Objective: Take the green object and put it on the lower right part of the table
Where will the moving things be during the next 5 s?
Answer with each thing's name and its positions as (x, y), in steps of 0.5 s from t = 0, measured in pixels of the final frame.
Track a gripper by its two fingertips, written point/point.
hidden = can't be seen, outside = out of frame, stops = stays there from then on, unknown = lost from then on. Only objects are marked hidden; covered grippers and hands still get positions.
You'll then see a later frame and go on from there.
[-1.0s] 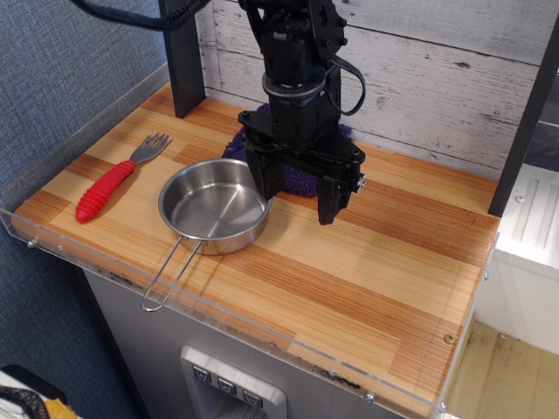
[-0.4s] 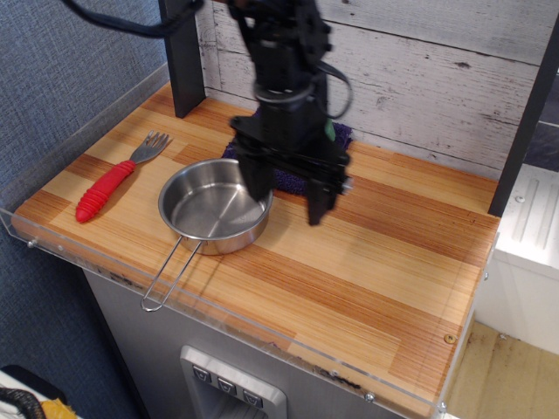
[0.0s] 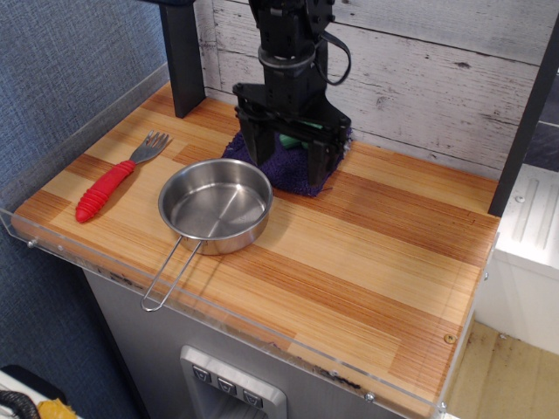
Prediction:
green toy broccoli: (313, 129) (313, 129) (298, 126) (289, 128) (289, 131) (324, 175) (359, 218) (330, 320) (313, 286) (330, 289) (347, 292)
purple cloth: (286, 149) (286, 149) (280, 147) (272, 148) stops
black robot gripper: (260, 164)/(315, 185) (261, 128)/(311, 142) (274, 127)/(322, 134) (271, 129)/(316, 139) (273, 127)/(318, 141) (306, 170)/(357, 188) (339, 212)/(397, 234) (308, 302)/(372, 331) (289, 269)/(353, 291) (310, 271)/(375, 292) (331, 272)/(397, 293)

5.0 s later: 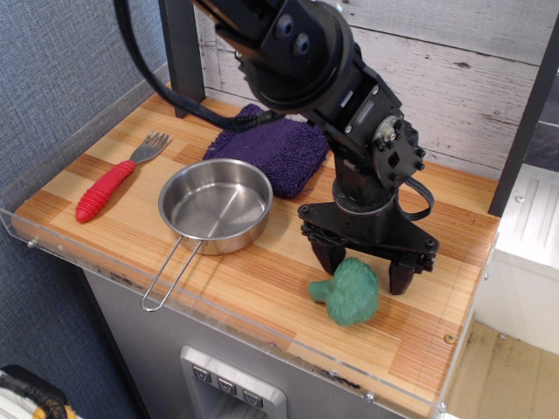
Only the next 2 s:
green toy broccoli: (347, 292) (333, 299) (324, 299) stops
black robot gripper: (331, 272)/(397, 293) (264, 224)/(332, 238) (215, 189)/(282, 198) (221, 167)/(283, 181) (227, 172)/(291, 195)

